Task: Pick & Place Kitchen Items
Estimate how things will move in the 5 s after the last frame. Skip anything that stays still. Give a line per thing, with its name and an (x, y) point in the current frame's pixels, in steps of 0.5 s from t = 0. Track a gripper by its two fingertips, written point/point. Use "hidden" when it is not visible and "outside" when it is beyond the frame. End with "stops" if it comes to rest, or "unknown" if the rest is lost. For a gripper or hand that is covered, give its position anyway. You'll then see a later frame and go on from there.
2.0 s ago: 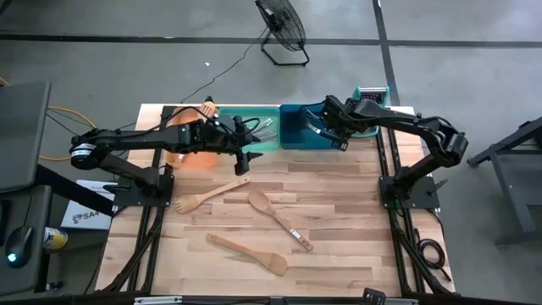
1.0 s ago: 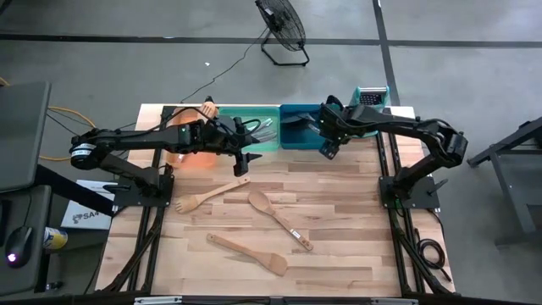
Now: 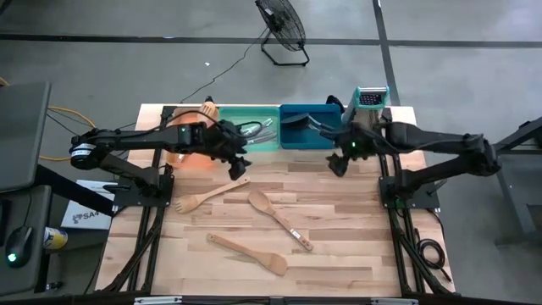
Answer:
wooden fork: (212, 196) (212, 196) (212, 196) (212, 196) (215, 195) (225, 192) (234, 190) (243, 168) (216, 142) (205, 126) (196, 124)
robot's left gripper: (247, 152)/(252, 162) (216, 177)/(222, 187) (216, 184)/(221, 194) (207, 189)/(212, 200) (203, 195)/(206, 201) (206, 198)/(208, 201) (223, 198)/(225, 201) (237, 173)/(240, 175) (209, 148)/(213, 149) (198, 128)/(202, 130) (191, 125)/(195, 127)
robot's right gripper: (327, 158)/(335, 146) (326, 182)/(332, 169) (326, 193)/(334, 181) (323, 200)/(331, 188) (320, 203)/(329, 191) (320, 203)/(329, 191) (321, 205)/(329, 192) (321, 203)/(328, 188) (317, 192)/(326, 179) (314, 186)/(324, 173) (314, 184)/(324, 172)

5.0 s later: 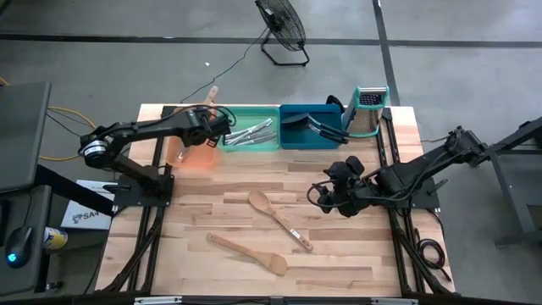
robot's left gripper: (191, 125)/(195, 127) (190, 132)/(194, 134) (193, 135)/(196, 137) (192, 135)/(197, 138) (194, 138)/(200, 141) (216, 139)/(221, 144) (244, 161)/(244, 169) (229, 198)/(225, 205) (226, 212)/(221, 223) (232, 225)/(225, 239) (230, 232)/(223, 246)
robot's right gripper: (314, 184)/(324, 172) (313, 184)/(324, 172) (313, 184)/(324, 172) (313, 184)/(323, 172) (314, 186)/(323, 174) (317, 190)/(326, 178) (319, 198)/(326, 184) (319, 201)/(327, 188) (321, 206)/(328, 192) (326, 212)/(334, 200) (325, 215)/(333, 202)

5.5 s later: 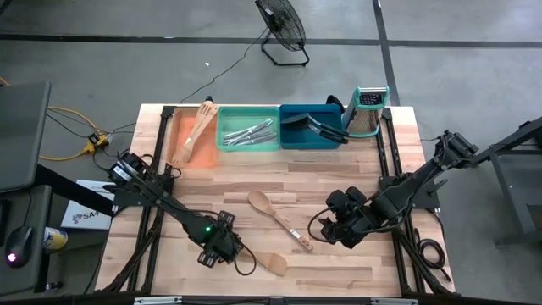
wooden spatula: (248, 254) (248, 254) (248, 254) (247, 238) (242, 203) (236, 168) (216, 137) (201, 130) stops
robot's left gripper: (225, 234)/(219, 248) (221, 237)/(217, 245) (220, 239)/(218, 243) (222, 236)/(221, 241) (223, 233)/(223, 238) (214, 185)/(218, 189) (193, 150)/(197, 153) (186, 146)/(190, 149) (184, 149)/(188, 151) (182, 148)/(190, 153) (191, 143)/(196, 147)
robot's right gripper: (320, 219)/(329, 207) (320, 219)/(329, 208) (320, 221)/(330, 209) (326, 230)/(334, 217) (333, 224)/(340, 210) (329, 211)/(338, 198) (326, 196)/(336, 184) stops

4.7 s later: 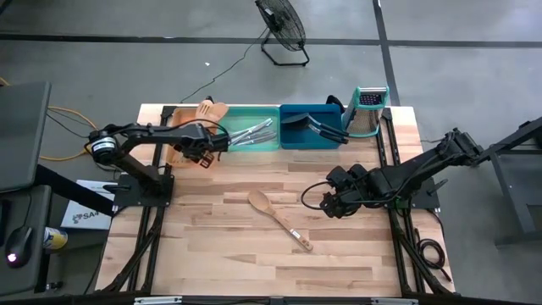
robot's left gripper: (182, 147)/(189, 152) (208, 143)/(211, 146) (245, 158)/(245, 158) (264, 180)/(264, 180) (270, 193)/(270, 193) (249, 194)/(249, 194) (235, 206)/(235, 206) (227, 211)/(227, 211) stops
robot's right gripper: (325, 193)/(336, 182) (325, 193)/(336, 182) (326, 195)/(336, 183) (328, 200)/(337, 188) (320, 204)/(329, 192) (300, 232)/(309, 221) (289, 234)/(298, 223) (287, 232)/(297, 222) (292, 237)/(301, 226) (294, 240)/(303, 229) (297, 240)/(303, 233)

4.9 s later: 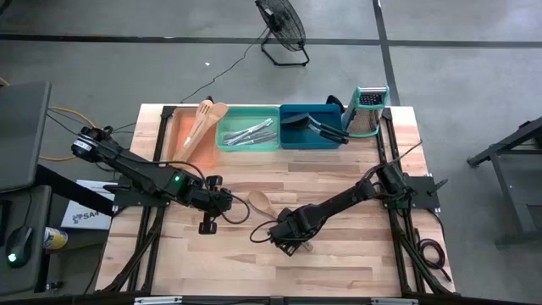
wooden spoon: (279, 220) (280, 218) (282, 203) (284, 165) (275, 157) (266, 149) (251, 139) (214, 124) (195, 119) (191, 122) (192, 127)
robot's left gripper: (226, 210)/(226, 210) (225, 211)/(225, 211) (232, 208)/(232, 211) (269, 192)/(269, 203) (278, 164)/(278, 175) (278, 155)/(278, 165) (278, 149)/(278, 154) (234, 122)/(238, 124) (195, 121)/(199, 122) (189, 129)/(192, 130) (189, 134)/(195, 137)
robot's right gripper: (296, 240)/(303, 232) (299, 239)/(302, 236) (300, 224)/(303, 221) (303, 191)/(306, 187) (289, 180)/(291, 176) (281, 173)/(283, 169) (281, 172)/(282, 167) (302, 158)/(313, 142) (302, 143)/(315, 130) (303, 139)/(318, 128) (314, 153)/(327, 141)

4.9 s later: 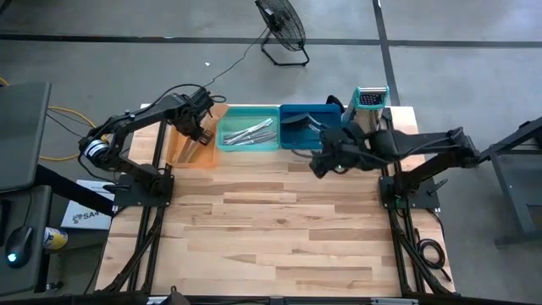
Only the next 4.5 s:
robot's left gripper: (191, 133)/(195, 136) (189, 133)/(196, 137) (213, 131)/(218, 136) (224, 150)/(229, 156) (210, 156)/(213, 161) (217, 166)/(217, 172) (214, 170)/(214, 176) (212, 183)/(210, 190) (212, 189)/(209, 197) (212, 189)/(209, 197)
robot's right gripper: (313, 150)/(327, 137) (331, 157)/(345, 146) (332, 173)/(339, 165) (330, 171)/(333, 163) (339, 170)/(341, 162) (341, 167)/(344, 157) stops

